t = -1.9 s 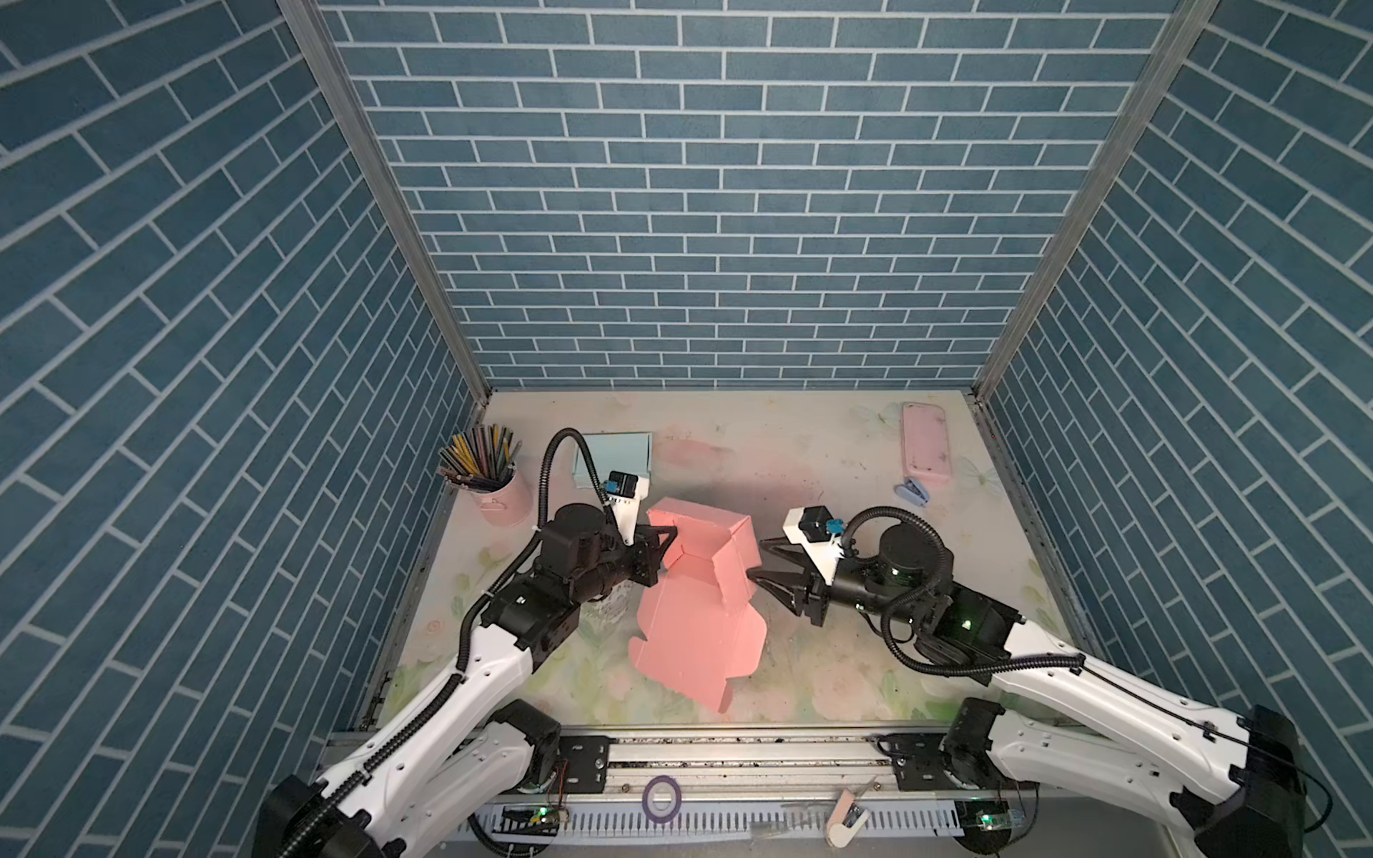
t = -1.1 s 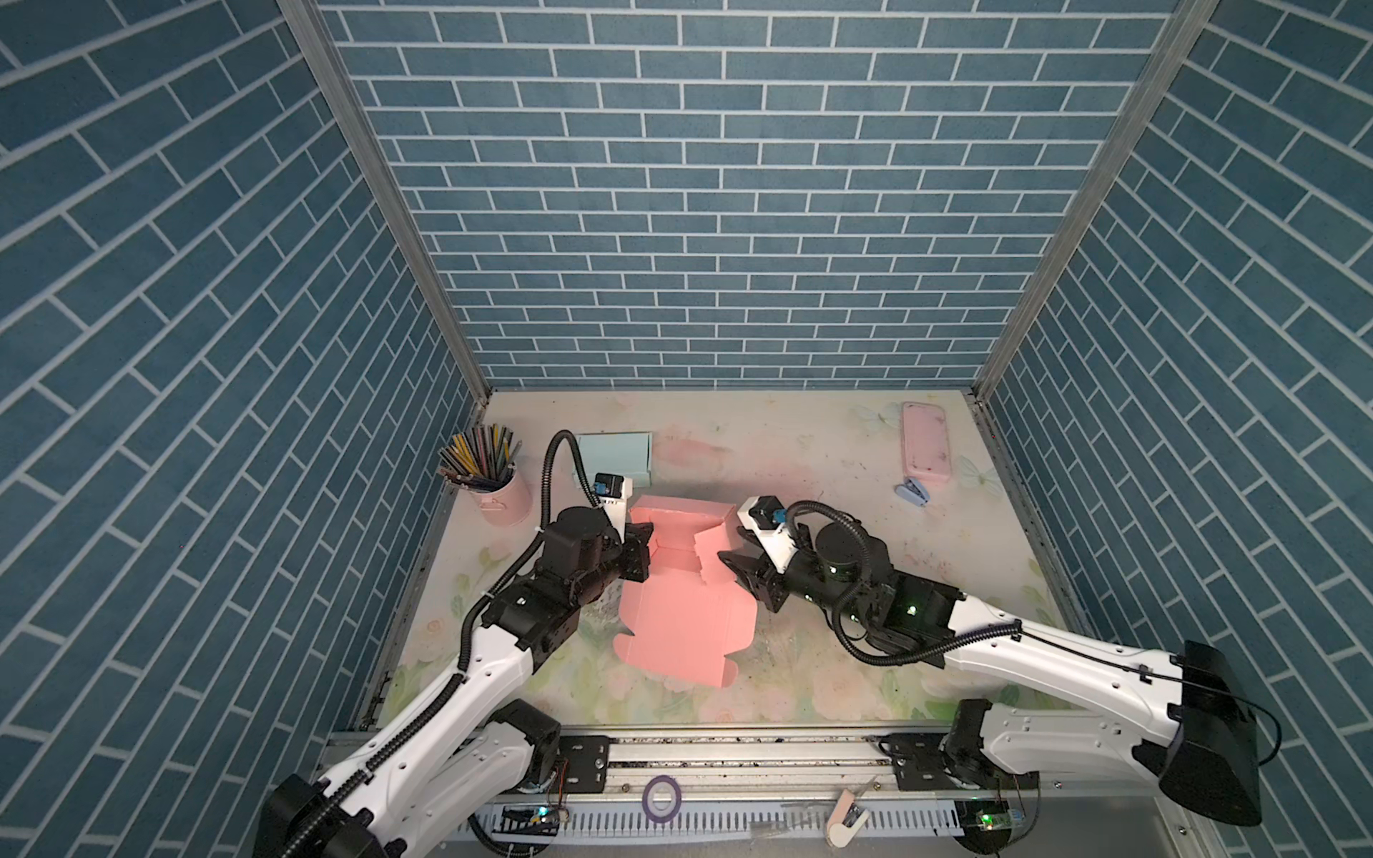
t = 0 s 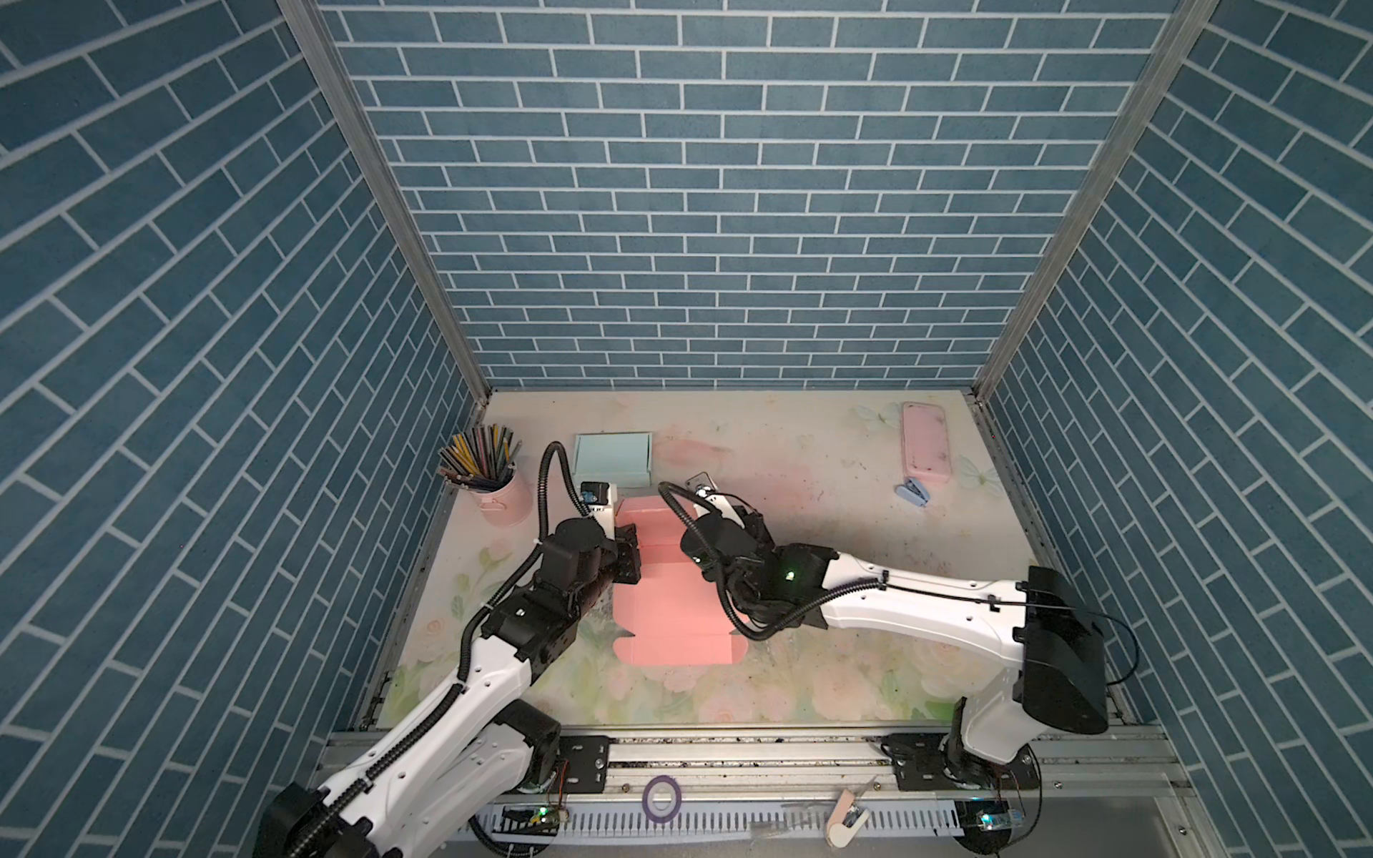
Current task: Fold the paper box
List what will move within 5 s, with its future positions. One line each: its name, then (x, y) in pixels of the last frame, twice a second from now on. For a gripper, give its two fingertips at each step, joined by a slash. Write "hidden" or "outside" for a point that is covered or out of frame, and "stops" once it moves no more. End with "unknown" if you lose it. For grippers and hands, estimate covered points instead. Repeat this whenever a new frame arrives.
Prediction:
robot's right gripper: (710, 516)/(728, 507) (720, 513)/(743, 503) (731, 502)/(738, 499) (733, 508)/(744, 503) (736, 502)/(740, 501) (728, 505)/(751, 498) (727, 498)/(751, 491) (713, 499)/(740, 490) (724, 510)/(747, 501) (727, 488)/(730, 487) (723, 485)/(725, 484)

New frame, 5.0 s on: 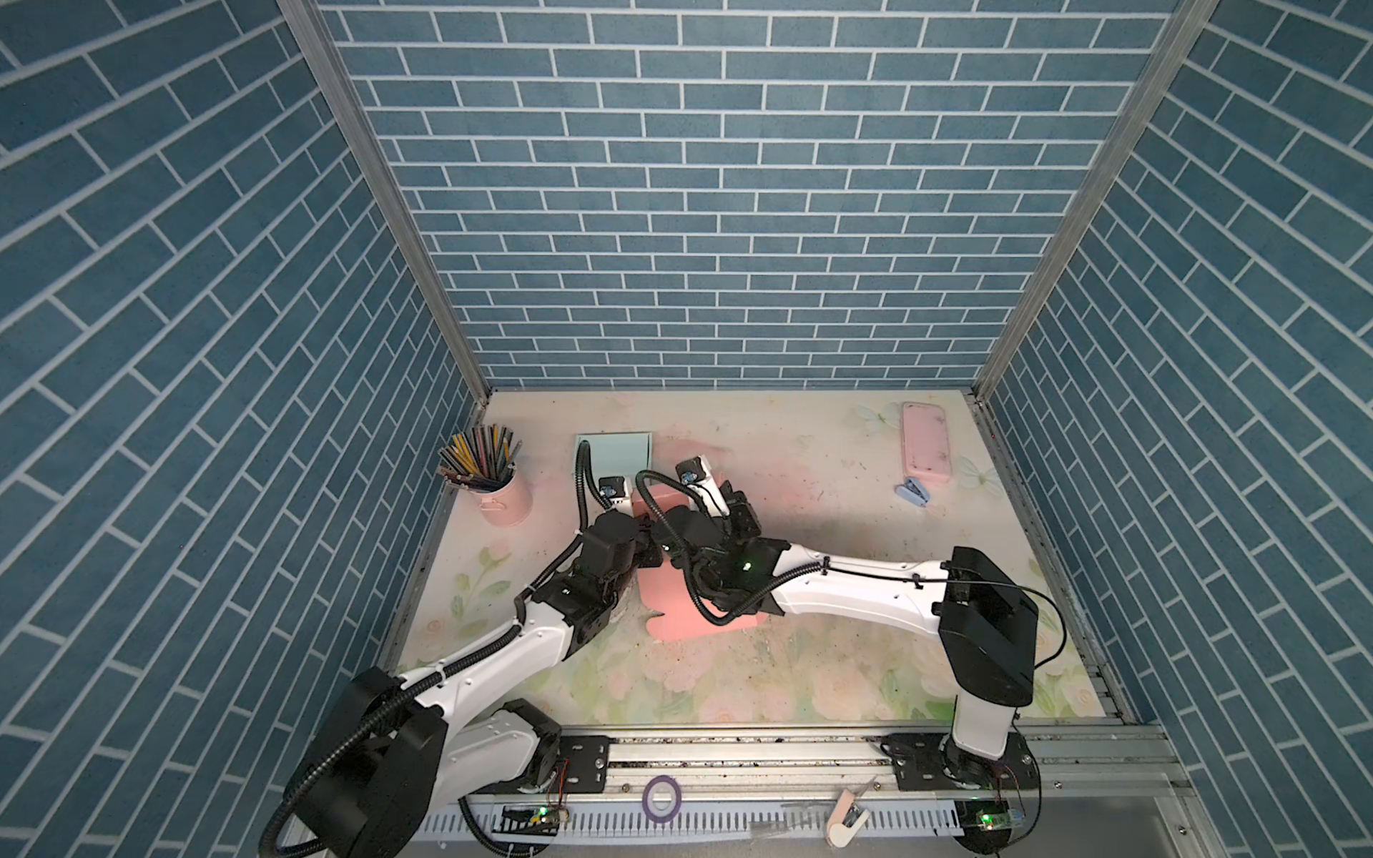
pink paper box: (691, 562) (693, 563) (695, 564) (693, 562) (690, 559) (687, 554) (685, 571) (686, 601) (691, 629) stops
robot's left gripper: (646, 517)/(648, 517) (646, 517)/(648, 517) (650, 515)/(652, 515) (648, 516)/(651, 516) (646, 515)/(648, 515) (645, 511)/(648, 511) (647, 497)/(649, 498) (674, 536)/(676, 537) (679, 582)/(681, 584) (681, 579)/(689, 587) (612, 556)/(670, 583)
robot's right gripper: (723, 485)/(725, 484) (720, 501)/(739, 493) (736, 501)/(739, 500) (735, 505)/(746, 502) (734, 508)/(748, 504) (726, 513)/(755, 504) (739, 535)/(788, 506) (834, 484)/(879, 476) (825, 510)/(864, 507) (837, 505)/(876, 503) (807, 533)/(843, 528)

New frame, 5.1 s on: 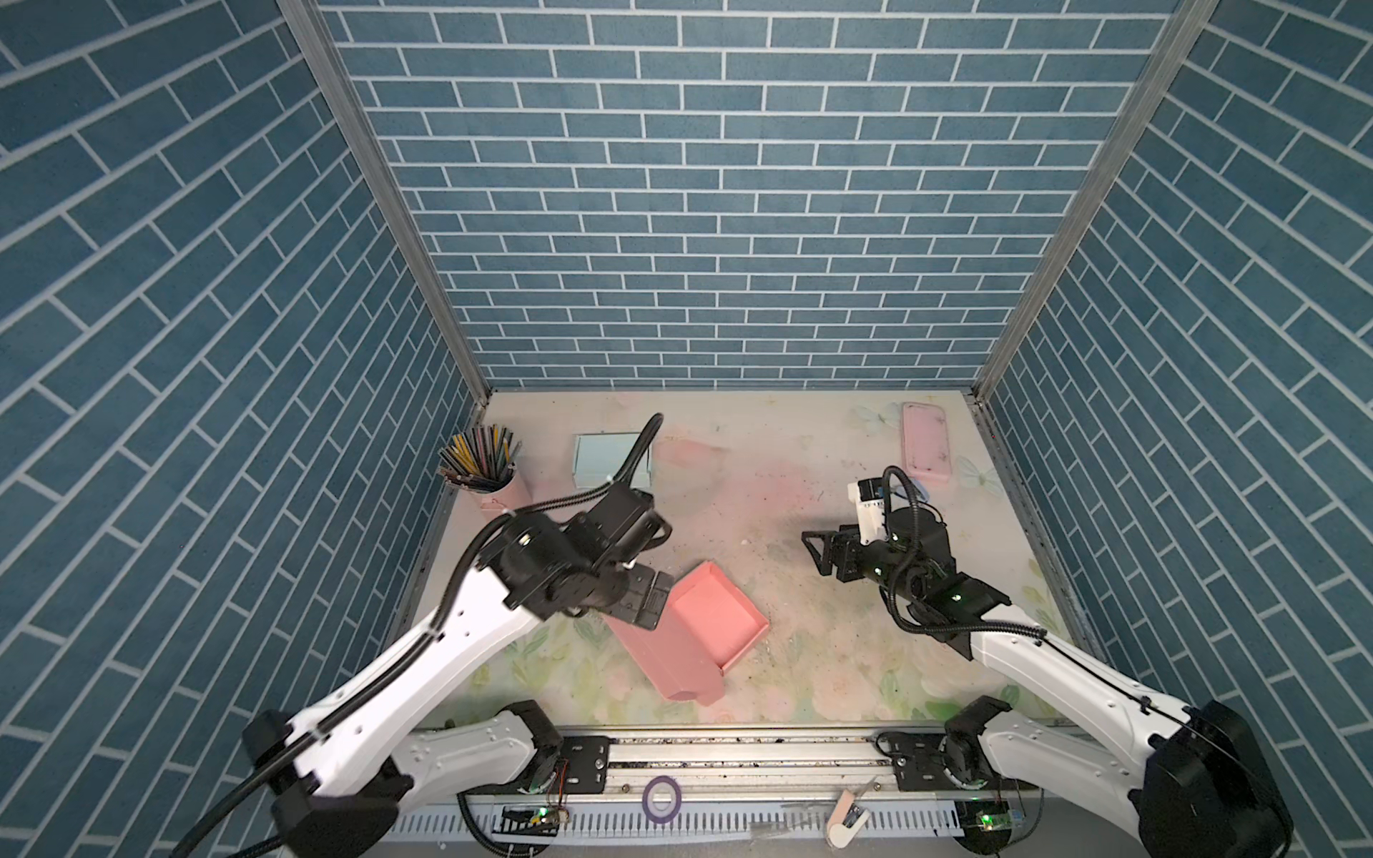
pink paper box: (691, 628) (691, 628) (702, 619) (718, 606) (732, 594) (738, 590) (737, 591) (735, 587) (734, 563) (747, 543) (747, 541)
robot's left gripper: (598, 577)/(659, 600) (603, 637)/(660, 638) (632, 633)/(653, 632) (659, 594)/(660, 594) (730, 549)/(731, 550) (745, 543)/(745, 544) (748, 547)/(748, 548) (745, 542)/(747, 546) (681, 501)/(709, 526) (678, 496)/(701, 509) (686, 490)/(705, 500)
robot's right gripper: (804, 535)/(839, 529) (799, 534)/(833, 527) (806, 525)/(840, 517) (824, 534)/(858, 519) (803, 542)/(834, 510) (780, 562)/(798, 527) (779, 550)/(787, 535) (779, 549)/(781, 546) (783, 542)/(784, 542) (793, 534)/(794, 533) (792, 534)/(798, 528)

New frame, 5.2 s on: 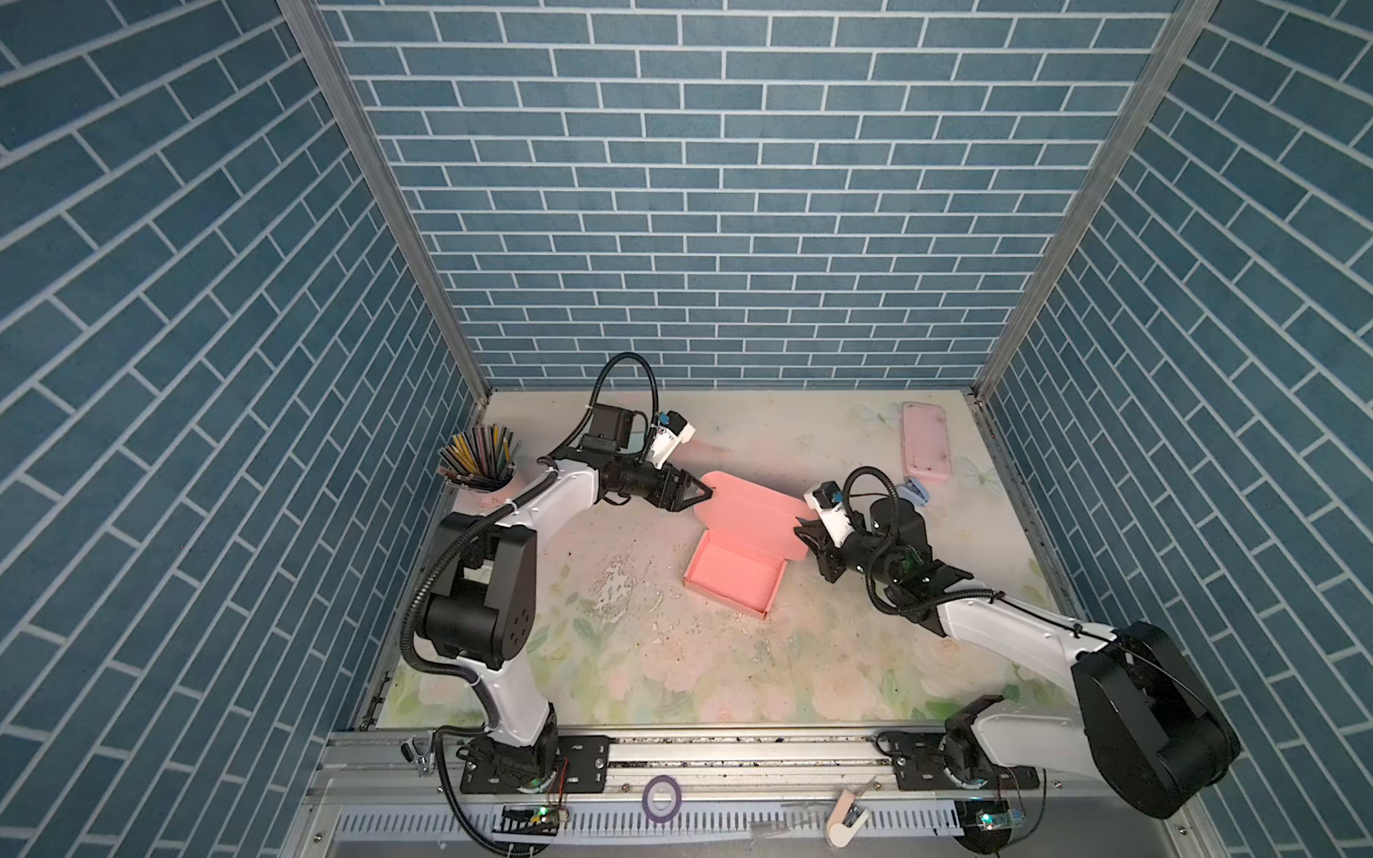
pink paper box: (747, 541) (750, 542) (753, 541) (754, 539) (757, 537) (766, 529) (774, 533) (784, 538) stops
robot's left gripper: (691, 482)/(711, 493) (700, 487)/(719, 500) (703, 503)/(716, 512) (705, 506)/(712, 511) (709, 512)/(710, 512) (722, 511)/(722, 512) (725, 517)/(726, 517) (735, 522)/(735, 522) stops
robot's right gripper: (795, 531)/(798, 528) (796, 529)/(798, 528) (801, 524)/(802, 523) (803, 523)/(803, 522) (804, 521)/(805, 520) (799, 506)/(806, 502) (815, 524)/(829, 517) (825, 528)/(854, 516) (826, 517)/(851, 505) (823, 521)/(839, 512) (824, 519)/(831, 514)

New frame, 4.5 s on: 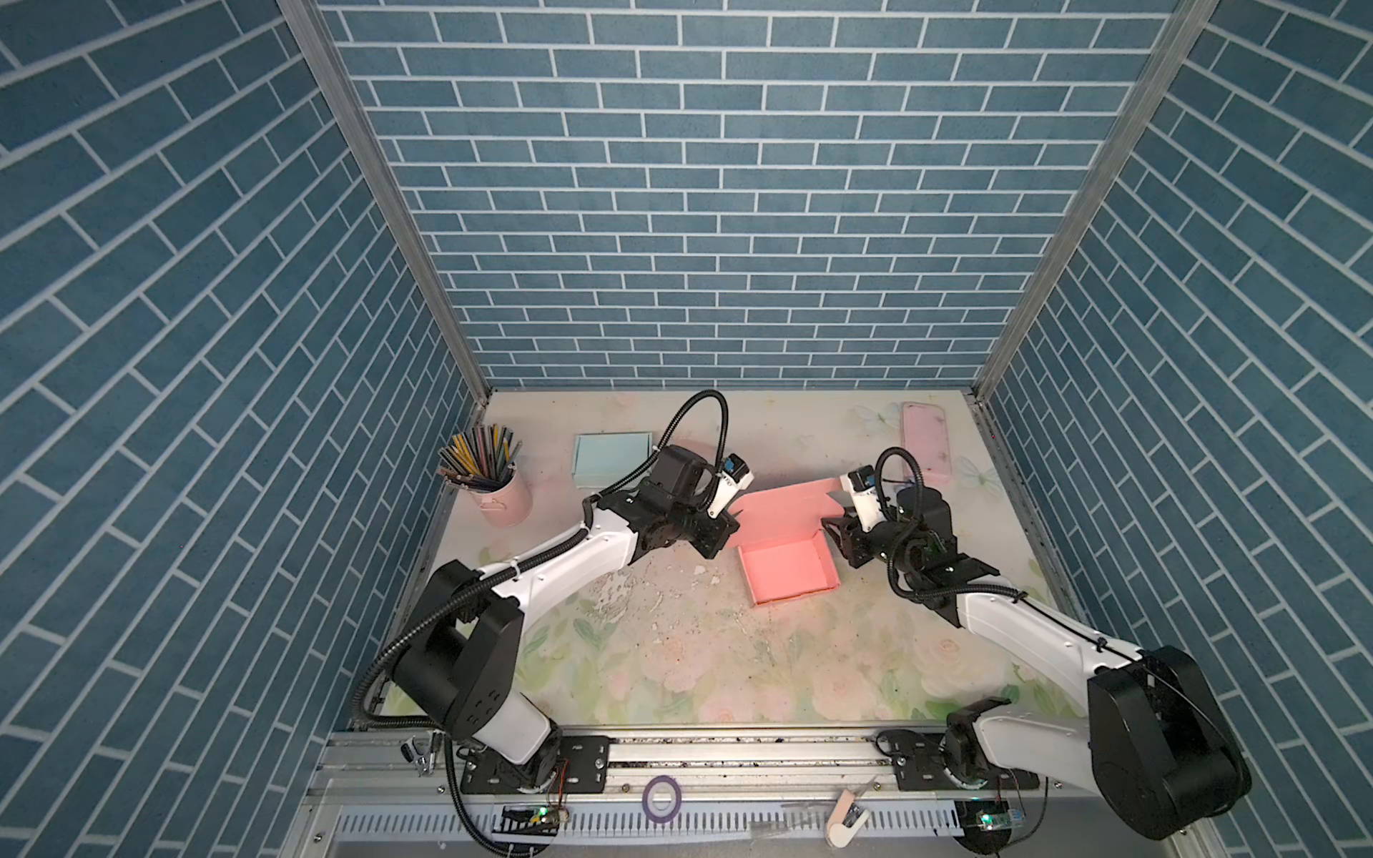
robot's left gripper: (737, 526)/(738, 527) (737, 526)/(737, 527) (737, 528)/(737, 528) (736, 524)/(737, 525) (731, 493)/(732, 493) (731, 495)/(732, 495) (730, 507)/(731, 507) (735, 524)/(736, 524) (736, 527)/(737, 527) (736, 534)/(755, 540) (723, 599)/(766, 627)
robot's right gripper: (823, 521)/(839, 512) (824, 519)/(831, 514) (822, 506)/(827, 504) (822, 505)/(823, 504) (813, 495)/(814, 495) (807, 497)/(810, 497) (804, 508)/(808, 507) (809, 527)/(818, 526) (823, 529)/(843, 523) (799, 509)/(816, 506) (800, 539)/(814, 536)

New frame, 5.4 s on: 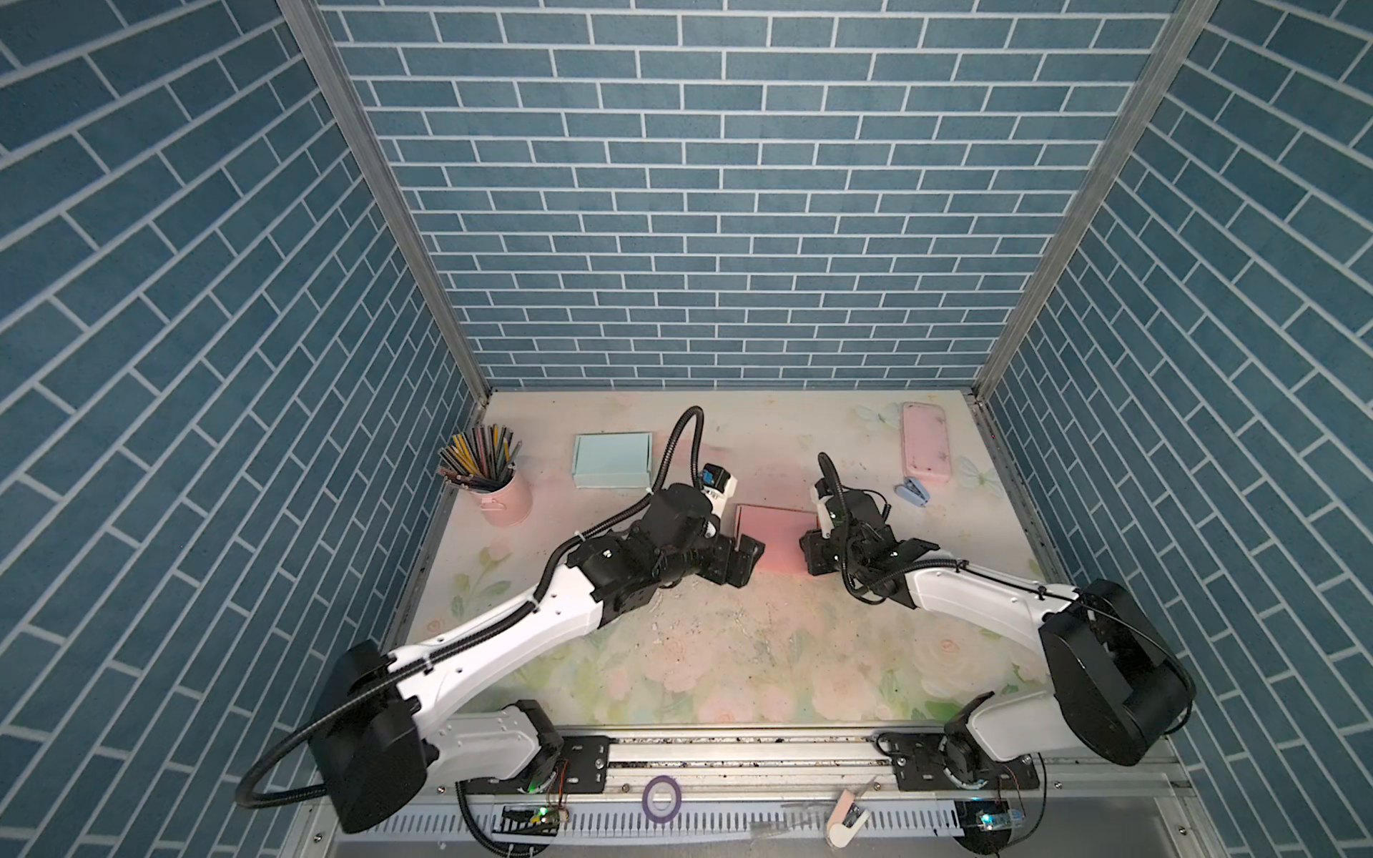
robot's left gripper: (715, 530)/(762, 548) (714, 538)/(744, 545) (715, 538)/(745, 544) (720, 551)/(752, 561) (727, 565)/(762, 576) (736, 567)/(771, 577) (740, 573)/(774, 581) (742, 577)/(767, 583) (725, 549)/(757, 558) (760, 486)/(792, 501) (754, 496)/(784, 510)
robot's right gripper: (801, 542)/(815, 540) (803, 546)/(816, 544) (810, 548)/(824, 546) (815, 565)/(836, 562) (803, 575)/(826, 574) (798, 578)/(822, 577) (797, 575)/(821, 576) (800, 579)/(824, 579) (800, 575)/(824, 575) stops

